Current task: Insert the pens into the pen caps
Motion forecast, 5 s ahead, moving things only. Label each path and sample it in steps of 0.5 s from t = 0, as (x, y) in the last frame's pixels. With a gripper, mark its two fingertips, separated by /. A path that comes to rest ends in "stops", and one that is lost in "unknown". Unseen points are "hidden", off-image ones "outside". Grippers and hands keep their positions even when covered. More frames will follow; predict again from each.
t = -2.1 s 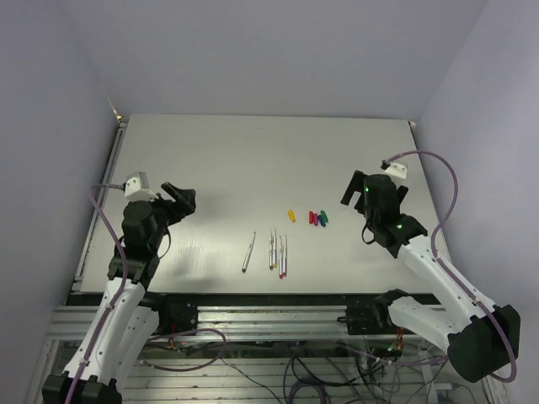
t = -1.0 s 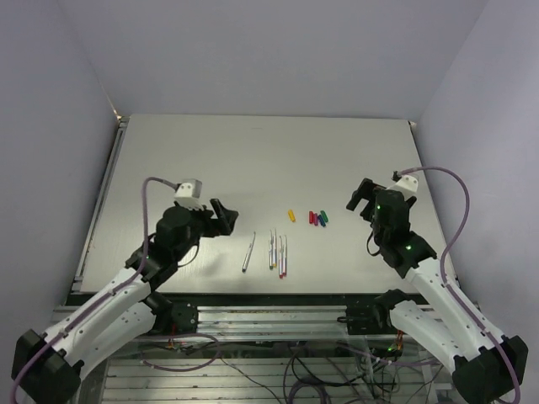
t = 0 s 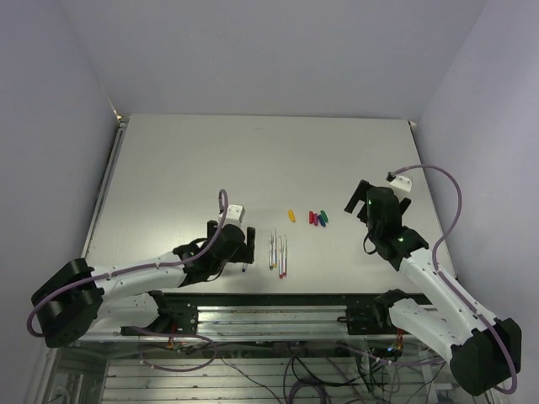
robot's left gripper: (229, 241)/(253, 247) (229, 239)/(254, 243) (234, 242)/(258, 246) (233, 241)/(258, 243) (231, 242)/(257, 244) (243, 246)/(247, 246) (241, 242)/(246, 243) (242, 248)/(246, 249) (242, 244)/(247, 245) (249, 243)/(250, 243) (244, 244)/(263, 248)

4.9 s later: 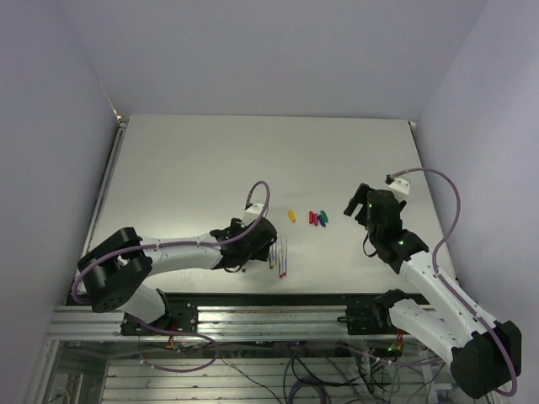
white pen with blue end: (248, 252) (248, 252) (248, 252) (250, 249) (252, 245) (252, 245) (251, 246) (248, 248) (248, 248) (258, 243) (270, 237)
blue pen cap: (321, 221) (321, 221) (321, 221) (321, 221) (321, 221) (321, 221) hidden hidden hidden hidden (313, 192)
robot's left gripper: (243, 244)/(264, 249) (244, 248)/(256, 251) (248, 251)/(248, 251) (250, 248)/(250, 248) (253, 244)/(253, 244) (253, 244)/(253, 244) (253, 245)/(253, 245) (249, 247)/(249, 247) (249, 247)/(249, 247) (250, 246)/(250, 246) (272, 241)/(272, 241)
robot's right gripper: (352, 200)/(376, 210) (351, 201)/(375, 211) (350, 202)/(374, 212) (344, 212)/(362, 217) (324, 225)/(339, 226) (320, 225)/(333, 226) (319, 225)/(330, 225) (319, 219)/(325, 219) (320, 218)/(322, 218) (323, 200)/(325, 200) (311, 190)/(313, 190)

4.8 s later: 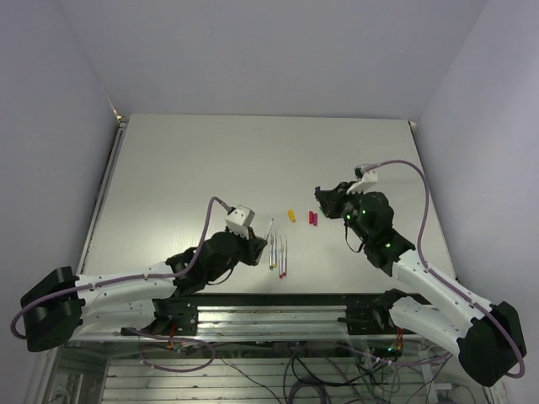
white pen with blue end: (265, 239) (279, 232) (285, 228) (289, 228) (290, 229) (288, 229) (287, 228) stops
blue pen cap: (318, 193) (303, 191) (295, 194) (294, 195) (293, 195) (296, 190) (296, 189) (293, 192) stops
robot's left gripper: (266, 241)/(266, 241) (282, 234)/(282, 234) (286, 229)/(286, 229) stops
robot's right gripper: (317, 192)/(319, 192) (301, 190)/(303, 189) (295, 193)/(296, 191) (294, 195)/(295, 193) (294, 194)/(295, 192) (295, 191)/(296, 190) (298, 187)/(299, 185) (293, 191)/(294, 190) stops

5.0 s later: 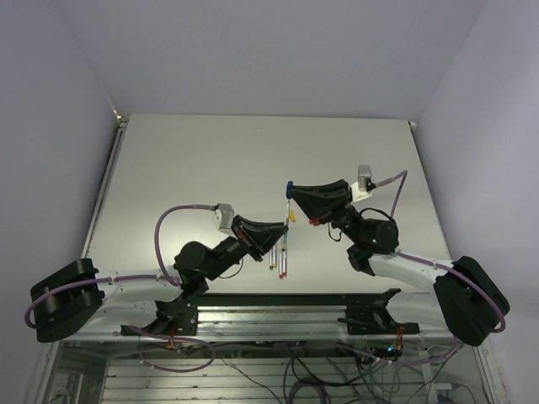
white pen with blue end: (286, 224) (285, 224) (283, 223) (281, 222) (279, 220) (276, 219) (271, 220) (259, 208) (238, 197) (226, 193) (224, 197)
blue pen cap: (290, 190) (288, 192) (286, 195) (282, 198) (278, 199) (273, 200) (268, 200) (254, 189) (234, 178) (224, 174) hidden
robot's left gripper: (287, 227)/(287, 227) (286, 226)/(286, 226) (285, 226)/(285, 226) (282, 223)/(282, 223) (280, 218)/(280, 218) (276, 217)/(276, 217) (270, 215)/(270, 215) (260, 206)/(260, 206) (242, 202)/(242, 202) (225, 190)/(225, 190) (226, 195)/(226, 195)
robot's right gripper: (290, 189)/(290, 187) (288, 191)/(289, 190) (287, 193)/(287, 191) (282, 198)/(282, 196) (278, 199)/(278, 198) (273, 201)/(273, 199) (268, 201)/(268, 200) (256, 204)/(260, 198) (275, 184)/(288, 174) (311, 169)/(329, 171) (313, 182)/(340, 187)

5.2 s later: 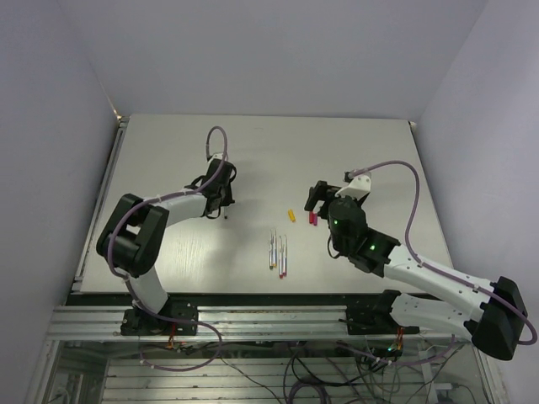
robot's left gripper: (226, 198)/(226, 198) (219, 201)/(233, 200) (215, 192)/(231, 190) (251, 226)/(266, 229) (262, 245)/(276, 249) (267, 250)/(281, 254) (266, 253)/(279, 256) (262, 252)/(274, 254) (258, 254)/(270, 256) (256, 250)/(265, 252) (258, 251)/(258, 251)
robot's right gripper: (312, 187)/(339, 192) (310, 194)/(336, 199) (315, 192)/(343, 197) (326, 201)/(347, 207) (333, 211)/(354, 220) (335, 216)/(355, 225) (333, 217)/(353, 226) (328, 221)/(347, 228) stops

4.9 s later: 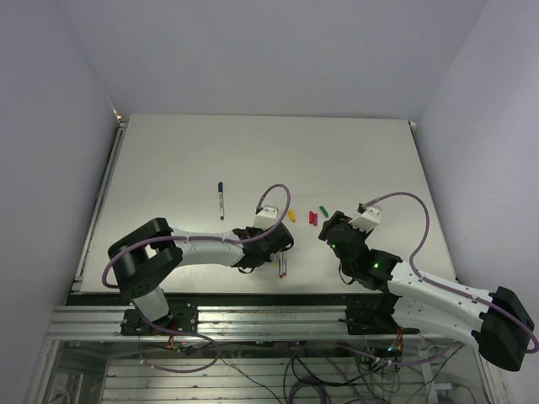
white pen with green end: hidden hidden hidden (257, 244) (258, 244) (259, 243) (261, 243) (269, 237) (285, 228) (297, 224) (300, 224)
green pen cap: (323, 211) (323, 211) (323, 211) hidden hidden hidden hidden (328, 192) (320, 188) (315, 187) (314, 189)
robot's left gripper: (258, 251)/(258, 251) (257, 255)/(257, 255) (256, 252)/(256, 252) (256, 249)/(256, 249) (257, 249)/(257, 249) (257, 249)/(257, 249) (257, 251)/(257, 251) (267, 243)/(267, 243) (285, 234)/(285, 234) (297, 233)/(297, 233) (299, 233)/(299, 233)
robot's right gripper: (326, 222)/(344, 229) (340, 205)/(353, 210) (331, 201)/(346, 204) (323, 207)/(336, 207) (319, 210)/(331, 209) (320, 209)/(325, 209) (324, 209)/(325, 209) (330, 188)/(332, 188) (321, 183)/(322, 183) (317, 182)/(317, 182) (316, 184)/(316, 184)

